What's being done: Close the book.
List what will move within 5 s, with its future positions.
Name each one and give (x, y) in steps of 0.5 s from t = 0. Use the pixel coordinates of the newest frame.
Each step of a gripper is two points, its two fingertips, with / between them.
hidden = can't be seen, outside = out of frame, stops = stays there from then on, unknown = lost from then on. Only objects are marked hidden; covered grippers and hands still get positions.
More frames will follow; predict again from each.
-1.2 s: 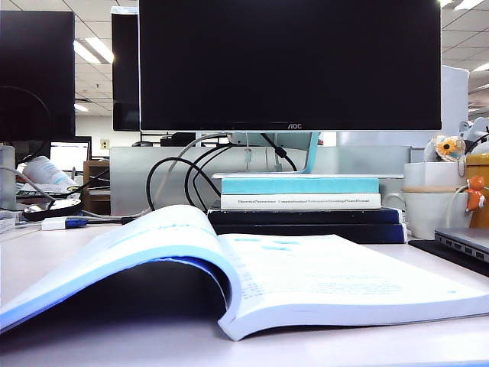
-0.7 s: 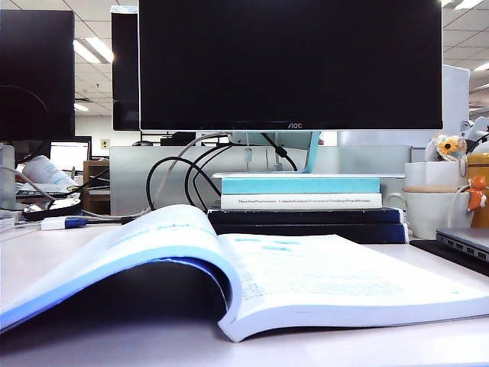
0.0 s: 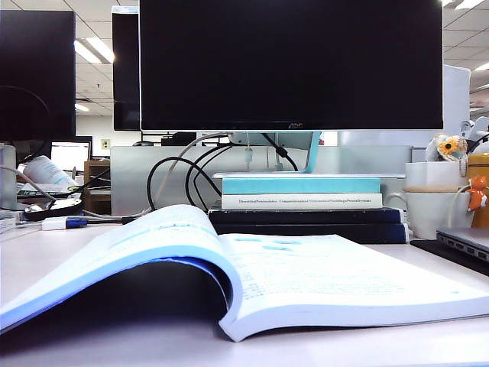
blue paperback book: (238, 274) (238, 274) (238, 274) (238, 274) (238, 274) (238, 274) (238, 274) (230, 271) (264, 266) (322, 265) (330, 277)
left gripper: outside outside outside (133, 138)/(140, 133) (188, 202)/(197, 197) (166, 255)/(183, 250) (169, 282)/(198, 277) (157, 274)/(189, 269) (195, 219)/(223, 213) (262, 130)/(284, 124) (264, 79)/(289, 76)
right gripper: outside outside outside outside (358, 40)/(363, 46) (358, 45)/(365, 52) (358, 42)/(366, 49) (353, 34)/(361, 41) (364, 50)/(374, 60) (390, 86)/(403, 97) (412, 87)/(420, 93)

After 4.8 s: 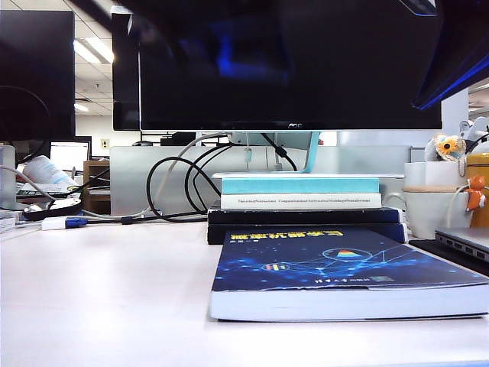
blue paperback book: (330, 277) (330, 277) (329, 277) (321, 280) (314, 282) stops
right gripper: (413, 103)/(421, 109) (411, 53)/(418, 59) outside outside outside outside outside outside outside outside outside

